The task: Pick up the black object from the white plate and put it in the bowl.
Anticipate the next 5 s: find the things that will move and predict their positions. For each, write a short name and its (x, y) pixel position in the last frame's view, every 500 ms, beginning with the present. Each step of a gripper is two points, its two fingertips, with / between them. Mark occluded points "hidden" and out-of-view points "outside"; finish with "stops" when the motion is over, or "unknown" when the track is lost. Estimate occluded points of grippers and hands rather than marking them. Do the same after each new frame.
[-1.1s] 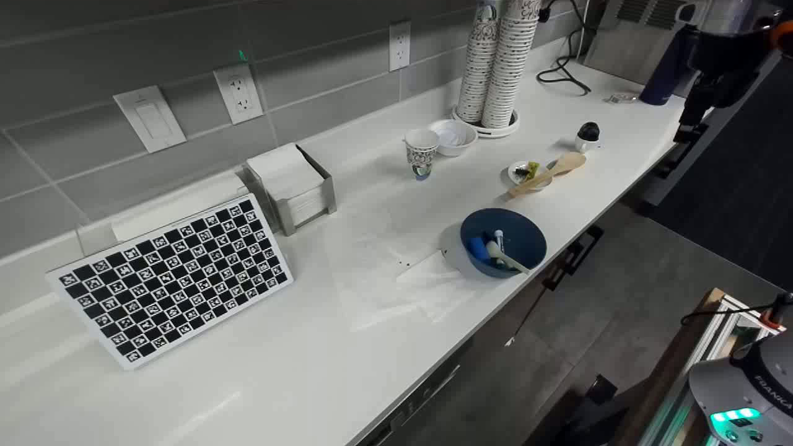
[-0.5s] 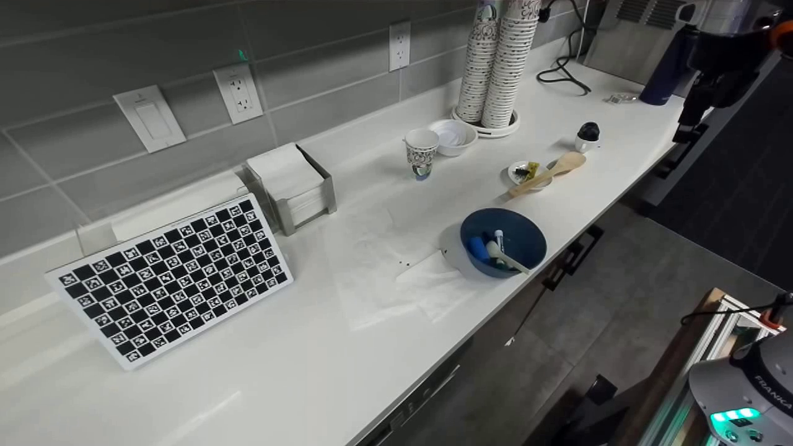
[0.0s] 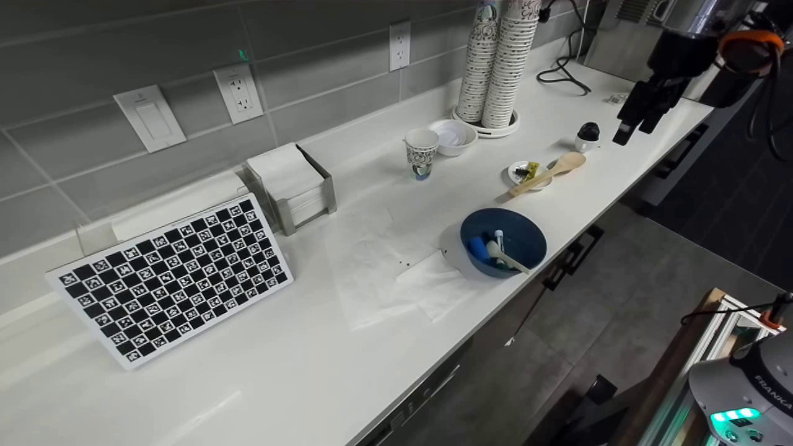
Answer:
gripper: (644, 131)/(619, 142) (641, 133)/(614, 144) (563, 141)/(530, 145) (537, 153)/(505, 158) (536, 152)/(505, 159) (530, 153)/(507, 171) (528, 154)/(506, 173) (530, 161)/(510, 179) (531, 155)/(513, 169) (522, 164)/(514, 171) (522, 161)/(521, 162)

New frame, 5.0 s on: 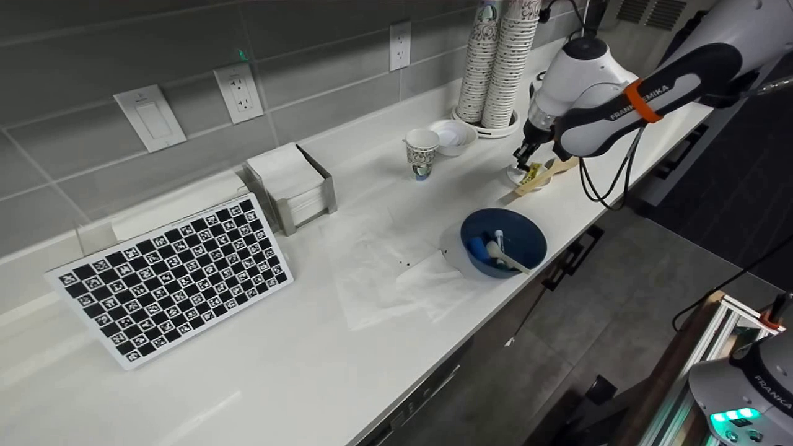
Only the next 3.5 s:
small black packet: (523, 167) (513, 156) (509, 149) (526, 154) (533, 162) (515, 181) (505, 211) (507, 228)
gripper: (522, 161)/(521, 162) (515, 152)/(515, 153) (506, 143)/(506, 143) (532, 147)/(532, 147) (533, 156)/(533, 156) (510, 172)/(510, 172) (502, 206)/(502, 207) (503, 224)/(503, 225)

